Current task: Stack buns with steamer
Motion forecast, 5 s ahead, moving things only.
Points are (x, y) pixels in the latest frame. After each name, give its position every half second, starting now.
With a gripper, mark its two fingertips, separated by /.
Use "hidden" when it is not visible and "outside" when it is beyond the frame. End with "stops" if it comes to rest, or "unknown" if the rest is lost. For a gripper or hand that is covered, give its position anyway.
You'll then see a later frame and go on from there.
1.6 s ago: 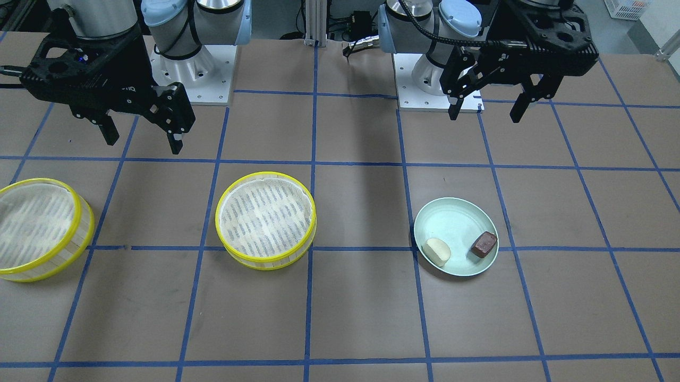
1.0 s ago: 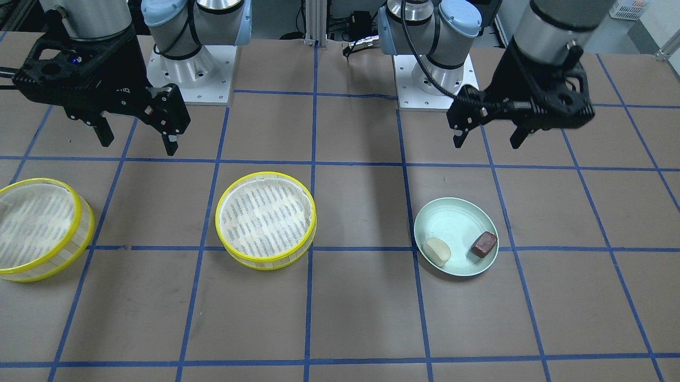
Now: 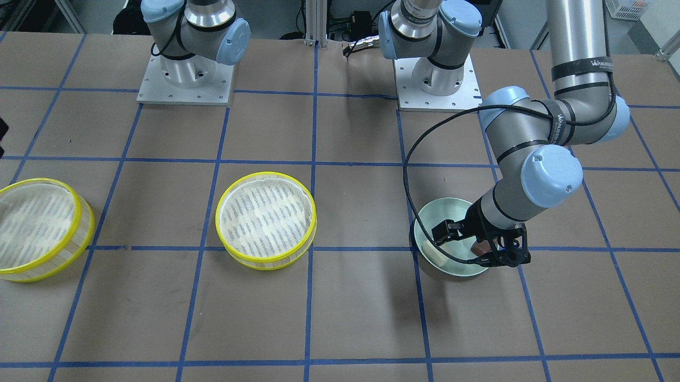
white bun: (437, 250) (438, 251) (439, 251) (445, 252) hidden hidden hidden (287, 220) (285, 217) stops
yellow-rimmed steamer tray: (38, 229) (38, 229) (38, 229) (38, 229) (37, 229) (36, 228) (37, 220) (37, 208) (81, 203) (138, 199) (220, 198)
robot's left gripper: (475, 239)/(438, 242) (459, 246)/(425, 251) (451, 253)/(429, 257) (444, 258)/(441, 258) (414, 246)/(410, 247) (330, 220)/(328, 220) (282, 210)/(279, 210) (286, 212)/(259, 215) (300, 206)/(258, 210) (375, 215)/(329, 218) (475, 230)/(432, 234)
robot's right gripper: outside outside outside outside outside outside outside outside (10, 204)/(6, 205) (82, 194)/(78, 194) (171, 193)/(167, 193)

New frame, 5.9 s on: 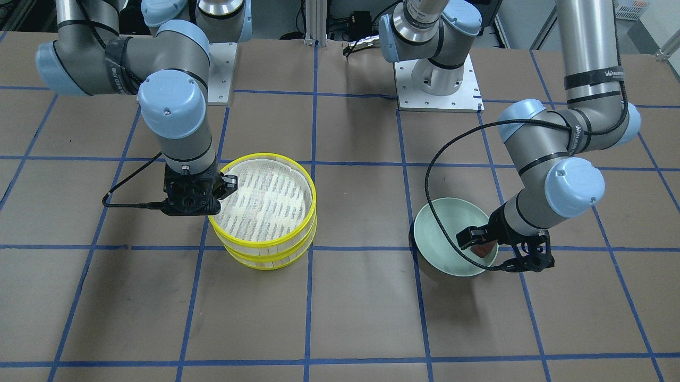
brown bun: (483, 244) (479, 249) (479, 253) (471, 250) (458, 242) (378, 223) (298, 204) (263, 212) (246, 221) (239, 218) (238, 217)
robot's left gripper: (496, 242)/(461, 247) (489, 243)/(458, 248) (479, 251)/(469, 252) (485, 260)/(482, 261) (458, 245)/(454, 246) (366, 223)/(362, 224) (295, 200)/(290, 201) (275, 206)/(268, 207) (292, 201)/(254, 207) (334, 199)/(288, 204) (452, 184)/(401, 188)
robot's right gripper: (212, 204)/(208, 204) (212, 208)/(208, 208) (213, 209)/(209, 209) (222, 210)/(189, 210) (218, 188)/(162, 188) (211, 137)/(149, 137) (204, 123)/(143, 121) (181, 117)/(121, 113) stops

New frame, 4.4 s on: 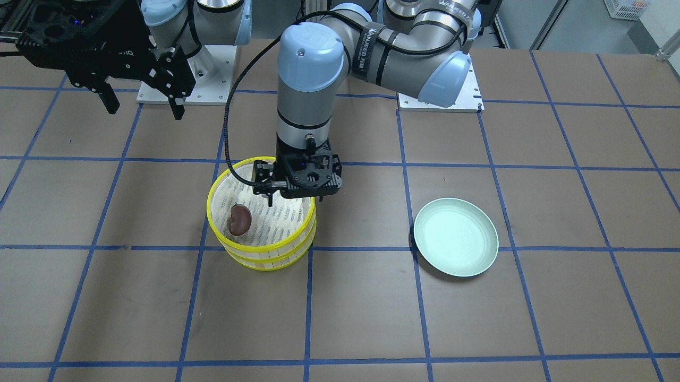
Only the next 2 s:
robot's left gripper: (316, 199)/(270, 204) (426, 192)/(377, 196) (486, 155)/(431, 158) (472, 142)/(417, 143) (469, 134)/(415, 136)

